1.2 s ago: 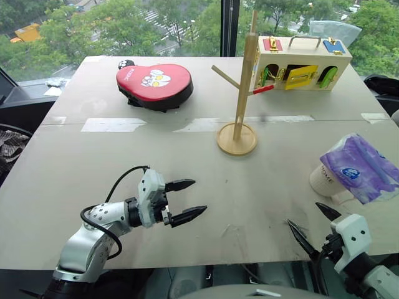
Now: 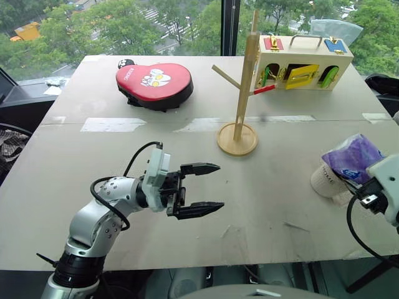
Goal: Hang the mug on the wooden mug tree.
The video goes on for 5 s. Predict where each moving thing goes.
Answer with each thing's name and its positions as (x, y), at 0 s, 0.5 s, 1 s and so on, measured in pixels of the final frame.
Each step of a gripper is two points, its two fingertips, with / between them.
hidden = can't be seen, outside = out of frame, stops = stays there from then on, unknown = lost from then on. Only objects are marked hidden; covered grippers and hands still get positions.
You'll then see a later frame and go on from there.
purple tissue pack: (360, 166) (385, 142) (392, 160) (386, 177) (385, 175) (385, 175) (385, 175) (385, 175) hidden hidden hidden
white HOME mug: (339, 178) (339, 178) (339, 178) (339, 178) (339, 179) (338, 180) (332, 168) (317, 132) (294, 115) (271, 98) (261, 108)
left gripper: (221, 168)/(224, 204) (224, 163)/(228, 200) (228, 160)/(232, 198) (227, 160)/(231, 198) (226, 160)/(229, 197) (226, 161)/(229, 197) (218, 156)/(224, 191) (197, 147)/(208, 179) (187, 146)/(200, 176) (177, 145)/(191, 174) (176, 145)/(191, 172)
right gripper: (348, 167)/(332, 170) outside (383, 173)/(382, 176) (378, 186)/(357, 191) (369, 193)/(346, 198) (360, 191)/(351, 194) (352, 166)/(348, 169) (336, 113)/(334, 118) (304, 91)/(303, 95) (272, 68)/(271, 72) (260, 69)/(259, 88)

